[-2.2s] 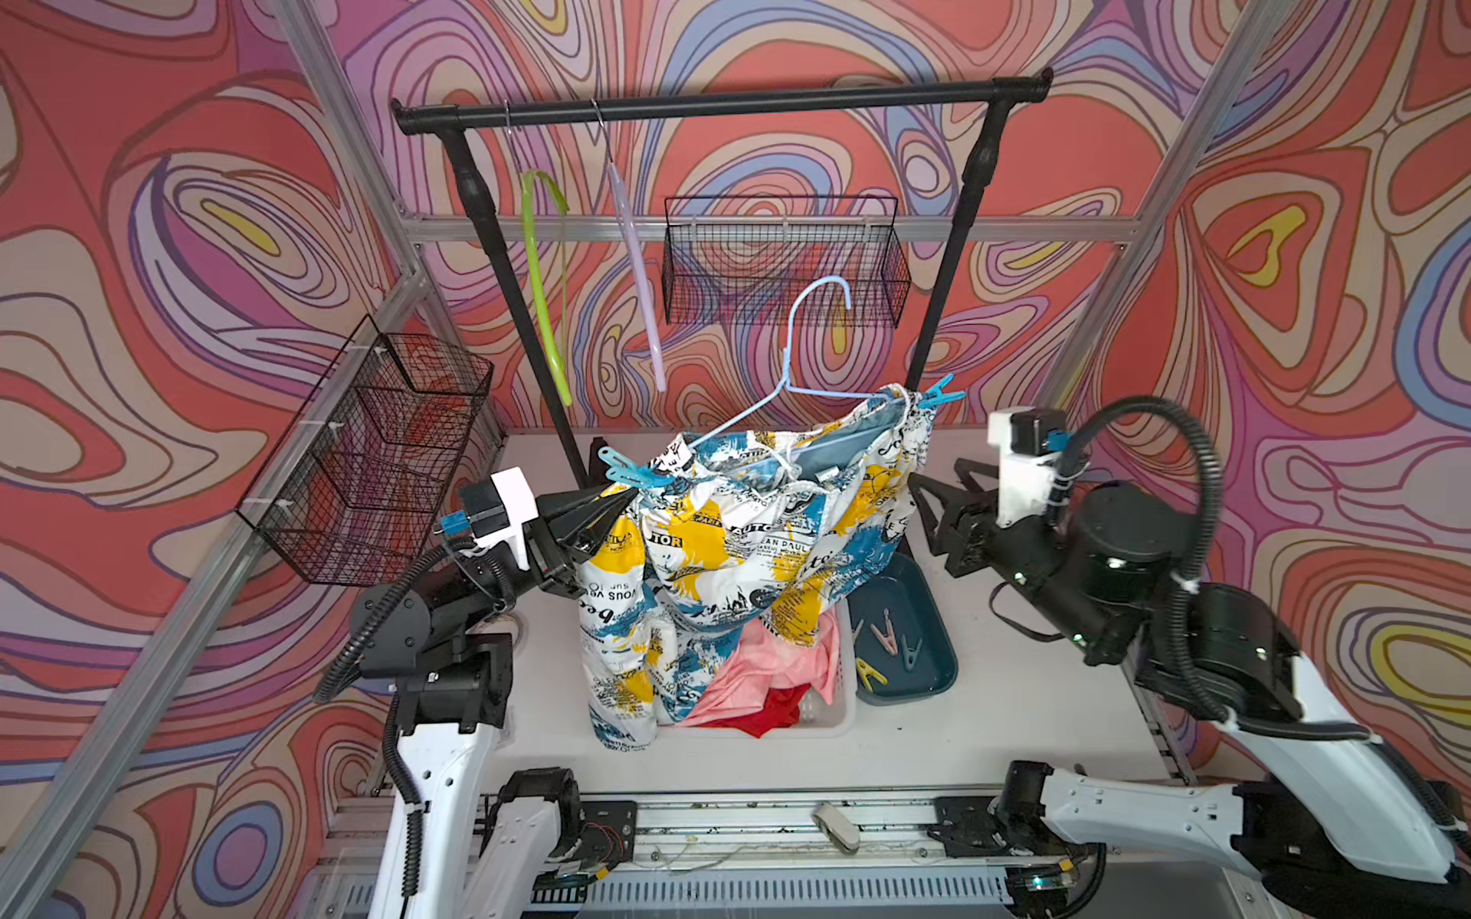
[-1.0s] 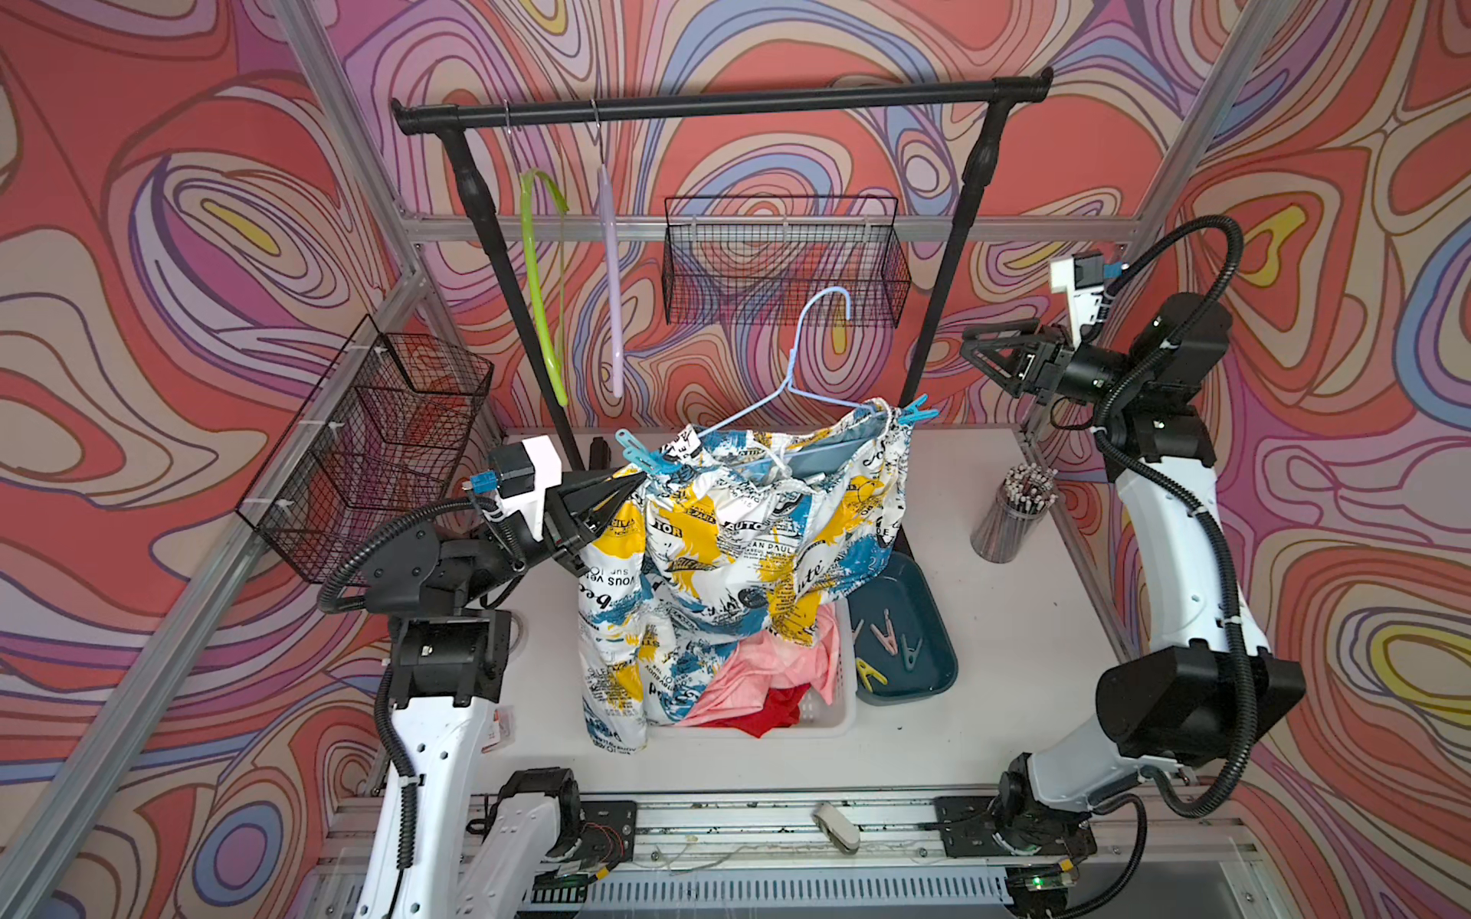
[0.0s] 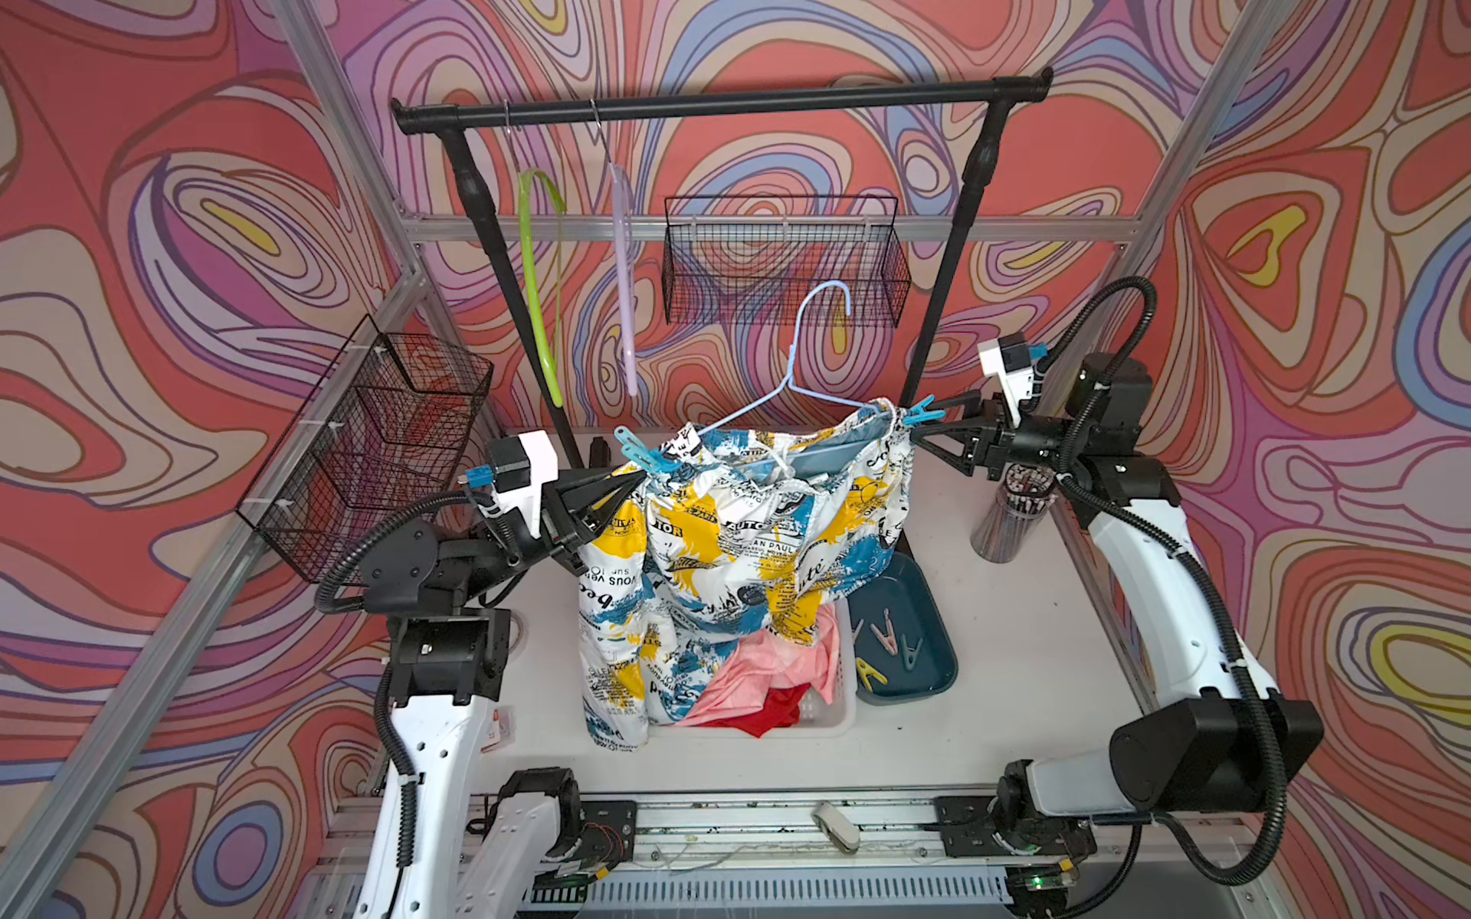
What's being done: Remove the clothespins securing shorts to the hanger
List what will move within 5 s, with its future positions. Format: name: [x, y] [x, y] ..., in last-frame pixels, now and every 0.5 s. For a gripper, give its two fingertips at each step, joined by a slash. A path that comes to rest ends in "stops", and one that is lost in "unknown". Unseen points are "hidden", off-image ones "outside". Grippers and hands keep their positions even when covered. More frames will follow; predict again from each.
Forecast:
blue clothespin: [919, 416] [924, 418] [925, 424] [927, 430] [925, 438] [920, 439] [947, 441] [990, 460] [922, 605] [900, 651] [892, 666]
robot's right gripper: [910, 435]/[911, 416] [915, 422]/[916, 408] [915, 422]/[915, 404] [913, 440]/[913, 427] [919, 426]/[920, 414] [922, 417]/[923, 415] [959, 420]/[960, 418] [983, 441]/[984, 441] [899, 594]/[901, 594] [872, 611]/[893, 617] [897, 485]/[926, 476]

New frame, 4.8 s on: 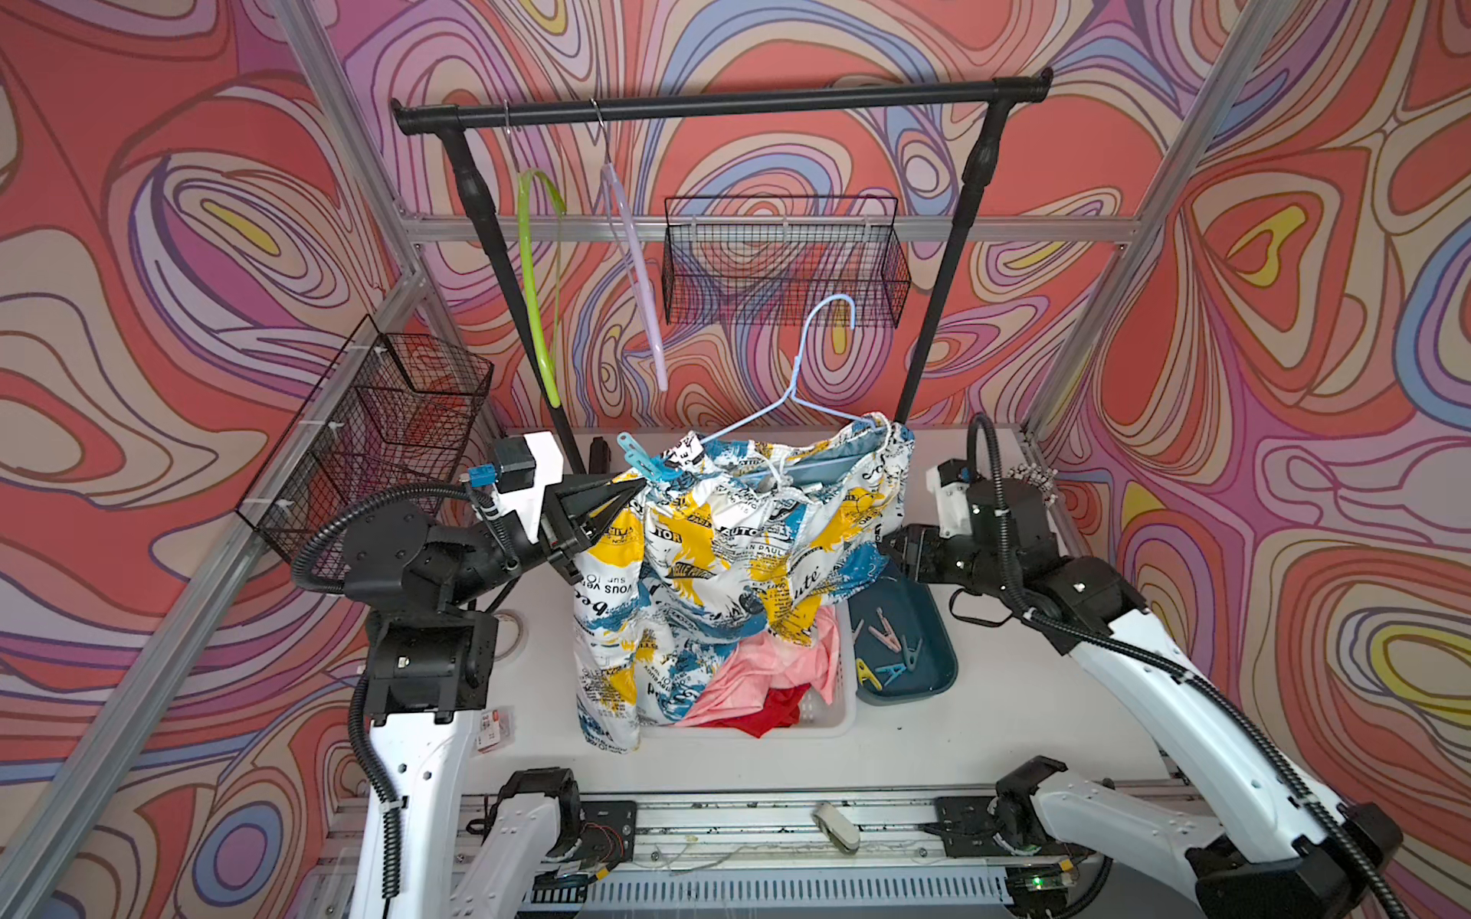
light blue hanger: [777, 409] [784, 427] [782, 437] [788, 428] [793, 426] [793, 434] [787, 446] [781, 457] stops
blue clothespin: [641, 457] [646, 473] [648, 471] [659, 440] [671, 414] [678, 404] [667, 419] [657, 434] stops
robot's left gripper: [640, 476]/[642, 479] [644, 487]/[645, 490] [645, 482]/[647, 484] [635, 463]/[654, 503] [611, 399]/[641, 438] [628, 386]/[652, 418] [645, 384]/[656, 423] [649, 393]/[659, 428] [655, 413]/[657, 420] [656, 386]/[655, 413] [654, 368]/[651, 392]
robot's right gripper: [884, 541]/[908, 542] [881, 469]/[910, 445] [854, 483]/[854, 483] [881, 483]/[881, 483] [890, 491]/[890, 491] [894, 501]/[894, 501] [885, 515]/[885, 515] [879, 522]/[879, 522] stops

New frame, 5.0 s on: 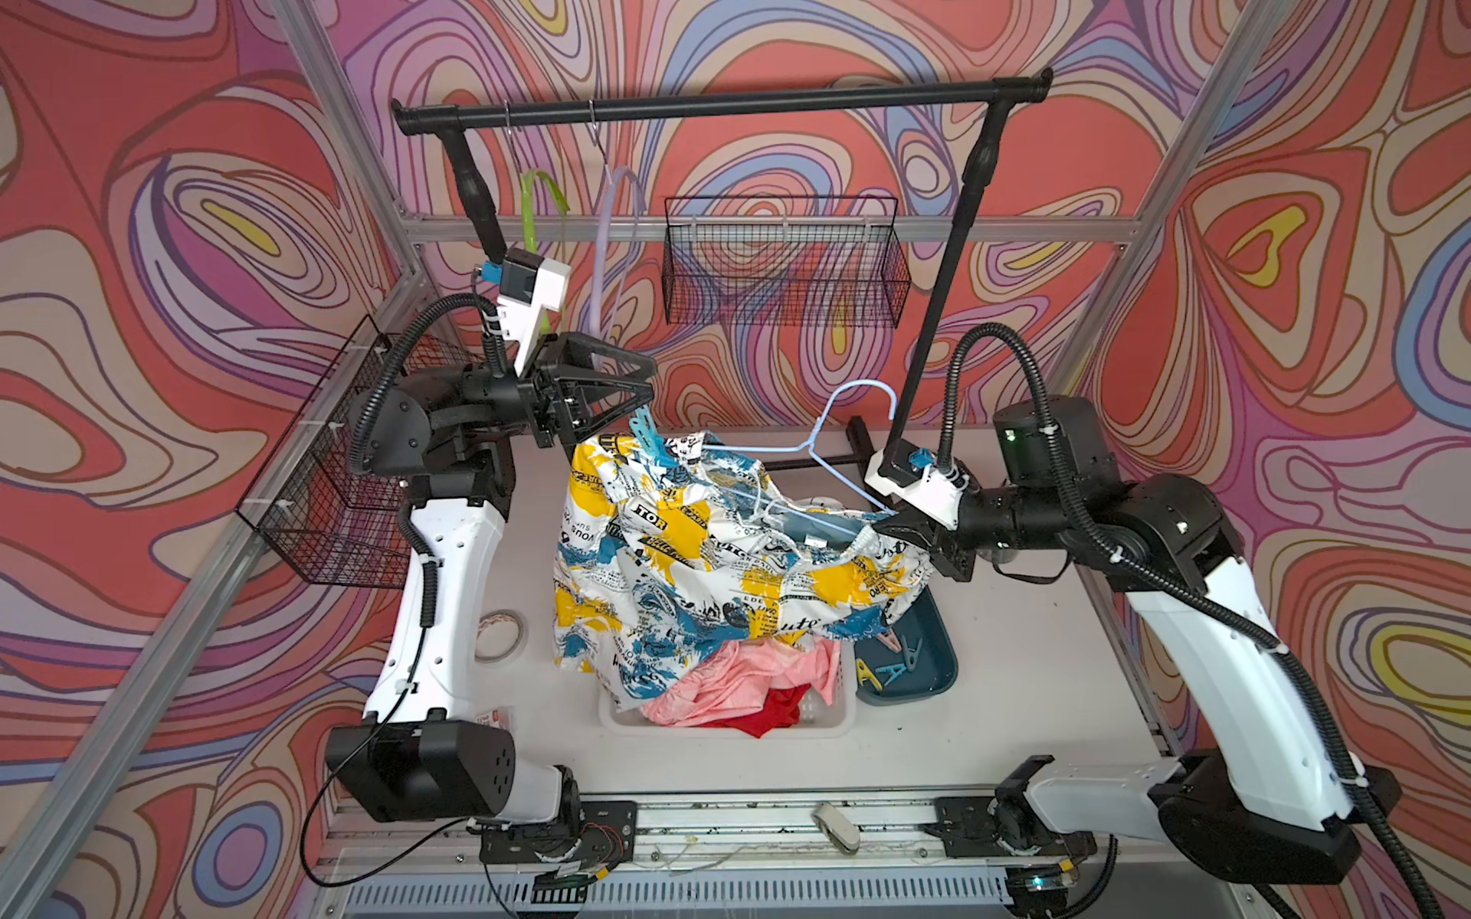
light blue hanger: [775, 459] [766, 451] [760, 447] [758, 448] [754, 449] [750, 448] [751, 448] [736, 437] [736, 427] [747, 426] [755, 427]
patterned shorts: [715, 563] [713, 560] [711, 560] [712, 562] [708, 564] [706, 567] [708, 565] [709, 553] [708, 541] stops
lilac hanger: [607, 257] [610, 257] [613, 257] [616, 257] [622, 256] [627, 254] [630, 253] stops
robot's left gripper: [654, 368]/[651, 392] [612, 354]/[627, 374] [621, 401]/[637, 423] [618, 397]/[635, 426] [627, 412]/[640, 439] [638, 426]/[638, 427] [625, 419]/[626, 420] [753, 497]/[753, 499] [947, 671]/[947, 673] [908, 589]/[930, 612] [895, 584]/[917, 615]
robot's right gripper: [876, 526]/[876, 526] [868, 510]/[868, 510] [867, 508]/[867, 508] [862, 512]/[862, 512] [863, 513]/[863, 513] [857, 513]/[857, 513] [861, 513]/[861, 513] [834, 498]/[834, 498] [832, 495]/[832, 495] [857, 503]/[857, 503] [854, 500]/[854, 500]

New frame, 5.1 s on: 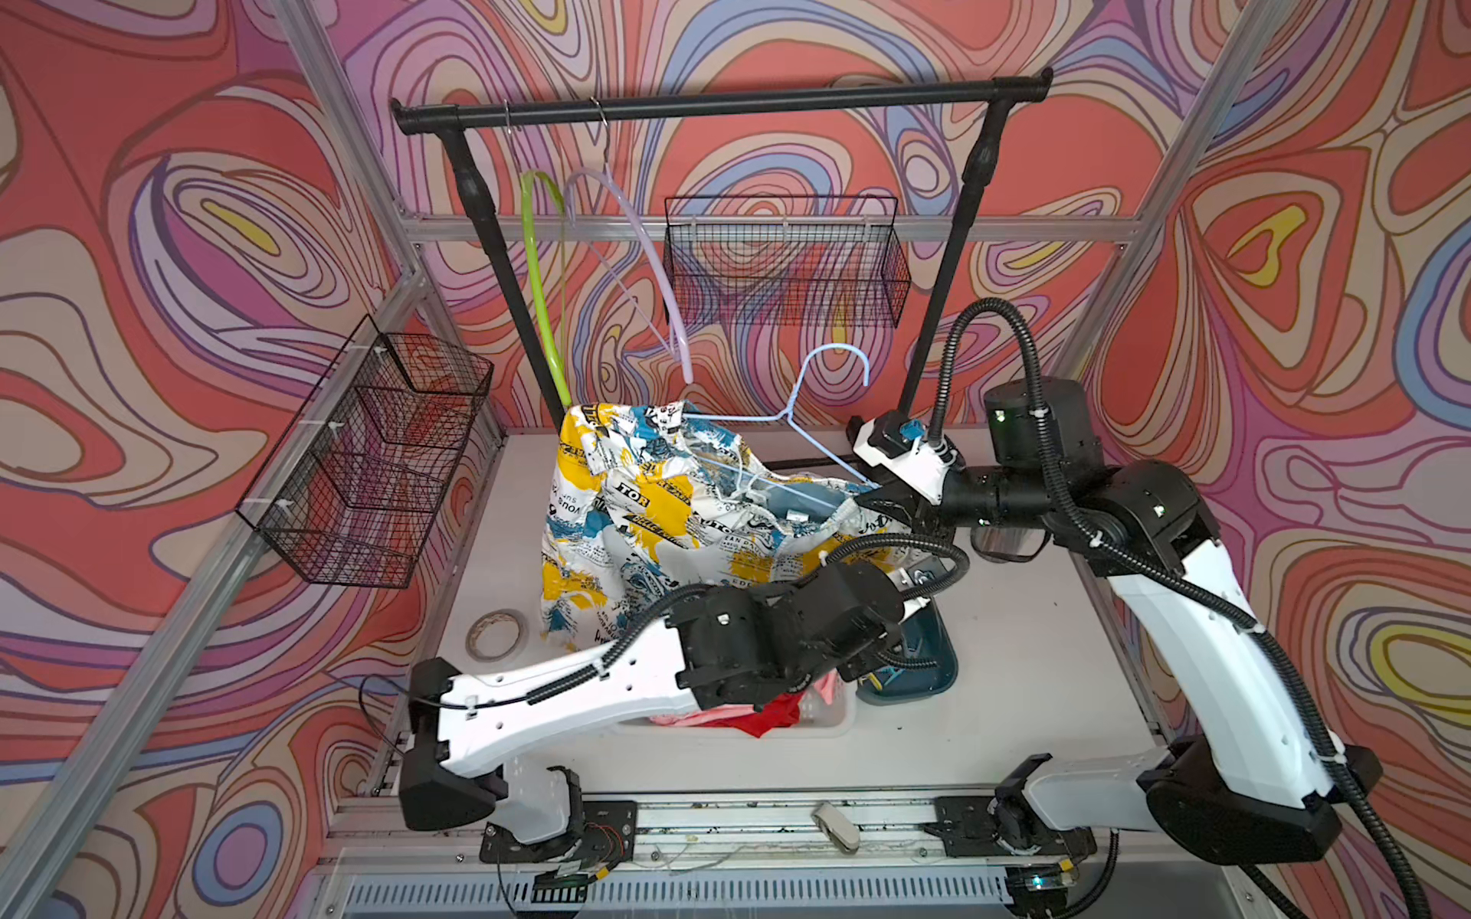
light blue hanger: [756, 427] [772, 435] [788, 443] [809, 455] [827, 453] [806, 398] [783, 341] [784, 301] [746, 298] [712, 299] [700, 291]
patterned shorts: [708, 533] [731, 542] [754, 551] [761, 551] [749, 551] [731, 544] [726, 540] [772, 550] [732, 551] [703, 544] [697, 537]
robot's left gripper: [873, 580]/[893, 611] [622, 419]/[675, 449] [686, 431]/[732, 455] [610, 422]/[613, 423] [543, 417]/[546, 418] [561, 417]/[565, 418] [545, 460]/[548, 461] [699, 508]/[703, 510] [553, 477]/[555, 479] [544, 469]/[546, 471] [535, 426]/[536, 428]
robot's right gripper: [858, 500]/[858, 500] [880, 514]/[880, 514] [898, 524]/[898, 524] [913, 524]/[913, 524] [910, 507]/[910, 507] [907, 466]/[907, 466] [870, 433]/[870, 433] [868, 411]/[868, 411] [838, 414]/[838, 414] [806, 410]/[806, 410] [793, 398]/[793, 398]

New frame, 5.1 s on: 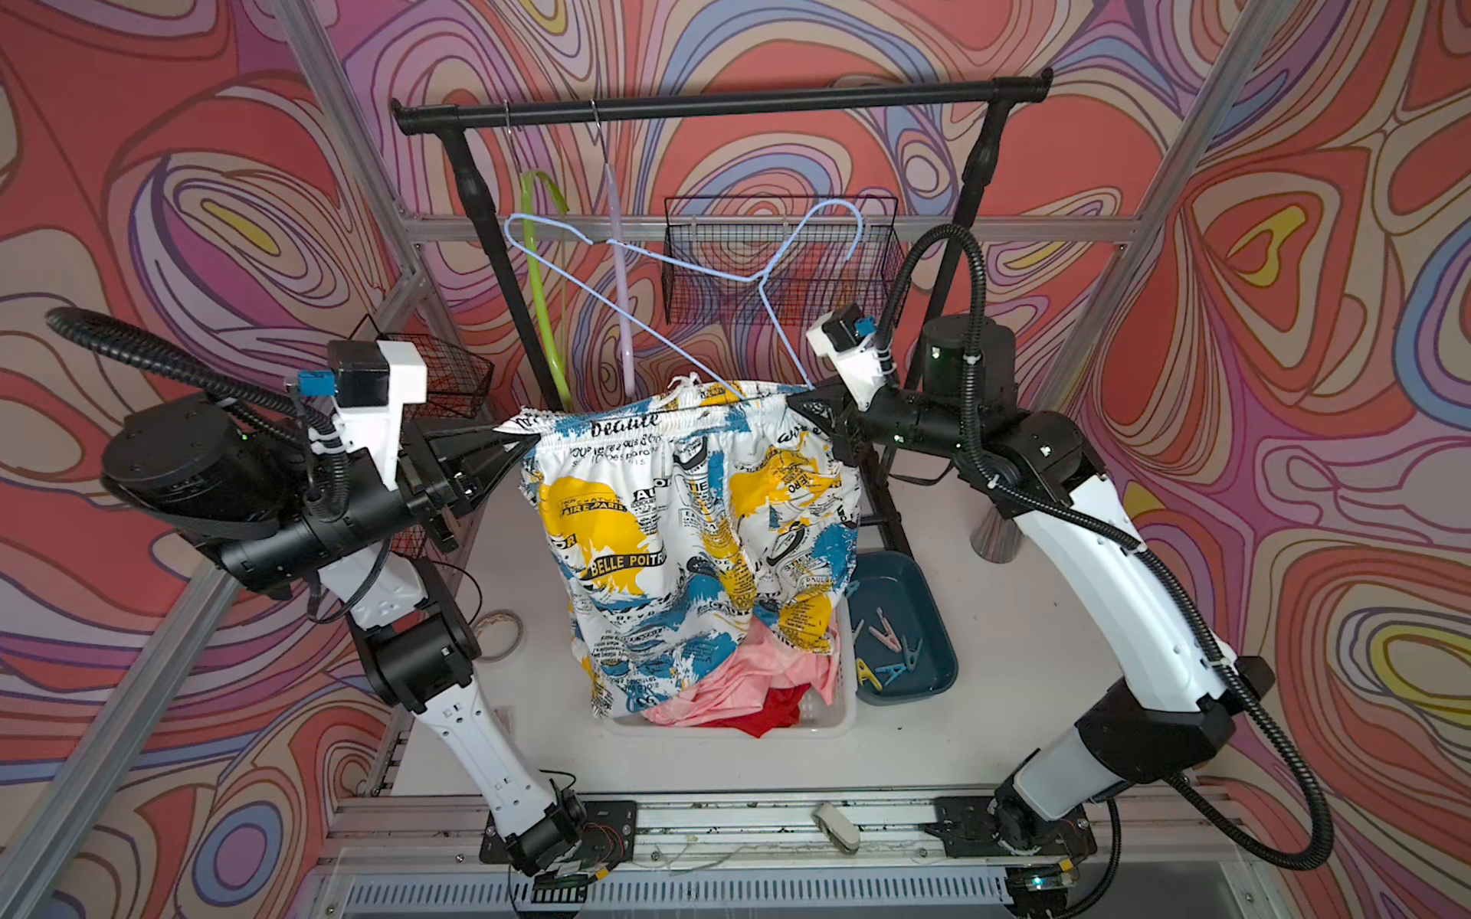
light blue hanger: [699, 289] [733, 285] [758, 287] [724, 324] [724, 326] [702, 330] [680, 335] [669, 366] [683, 379] [690, 401] [696, 427]
patterned shorts: [696, 535] [732, 547] [758, 565] [756, 574] [756, 574] [752, 574] [748, 574] [742, 584] [742, 585] [742, 592] [742, 600]
lilac hanger: [616, 255] [615, 256] [611, 257] [609, 257] [609, 257] [623, 247] [636, 236] [630, 230] [642, 222] [650, 227] [621, 243]
robot's left gripper: [537, 432]/[539, 434] [567, 457]/[594, 511] [551, 429]/[604, 529] [443, 236]/[566, 361] [425, 269]/[486, 308] [356, 199]/[422, 206] [524, 378]/[557, 532] [697, 666]/[741, 797] [832, 552]/[870, 629] [702, 472]/[762, 537] [627, 397]/[693, 465]
robot's right gripper: [794, 398]/[794, 398] [815, 395]/[815, 395] [826, 407]/[826, 407] [809, 437]/[809, 437] [808, 437]/[808, 437] [788, 426]/[788, 426] [771, 434]/[771, 434] [756, 466]/[756, 466] [781, 478]/[781, 478] [775, 488]/[775, 488] [805, 525]/[805, 525]

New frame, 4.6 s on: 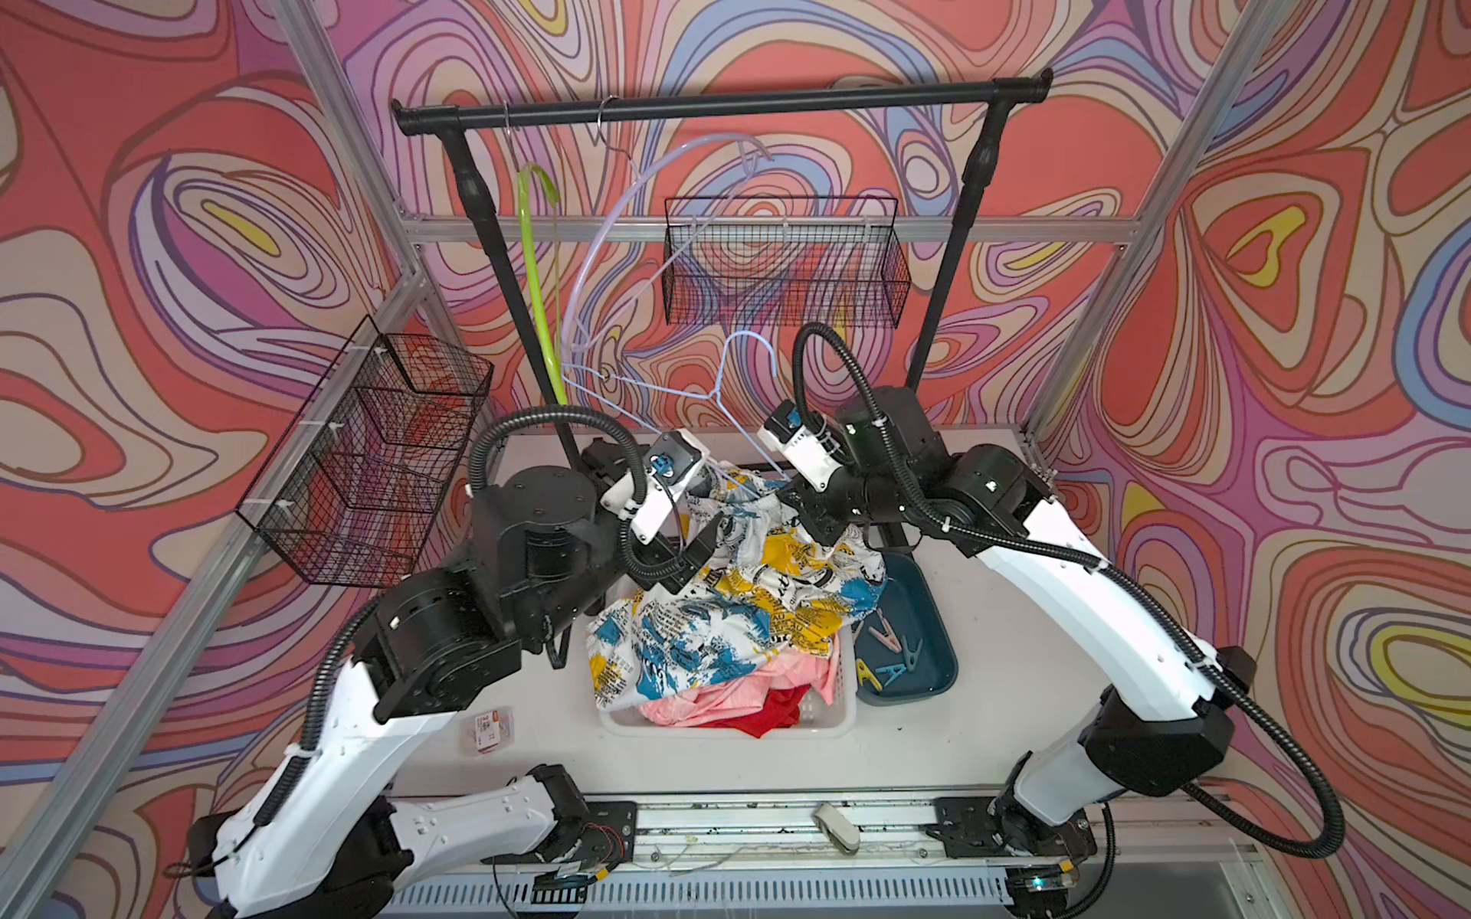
light blue hanger: [690, 409] [698, 433] [683, 466] [659, 490] [637, 507] [616, 524] [615, 520] [606, 509] [489, 438] [481, 392] [485, 407]
patterned shorts: [742, 595] [742, 602] [736, 616] [734, 620] [735, 617] [736, 613] [737, 609] [741, 603] [748, 602] [706, 636] [696, 641]
lilac hanger: [650, 232] [611, 248] [622, 253] [640, 250] [649, 247] [657, 244] [654, 245] [654, 246] [647, 248] stops
robot's left gripper: [652, 449]/[719, 512] [644, 392]/[702, 463] [665, 405]/[703, 472] [650, 479]/[653, 484] [608, 496]/[609, 497] [562, 514]/[564, 516] [556, 515]/[558, 516] [545, 505]/[547, 507] [452, 450]/[454, 451] [448, 416]/[451, 416] [447, 444]/[450, 444]
robot's right gripper: [782, 494]/[782, 494] [808, 529]/[808, 529] [790, 563]/[790, 563] [785, 551]/[785, 551] [760, 534]/[769, 511] [761, 509]/[787, 469] [785, 545]/[814, 505] [810, 511]/[810, 511] [842, 492]/[842, 492] [713, 598]/[713, 598] [650, 639]/[650, 639]

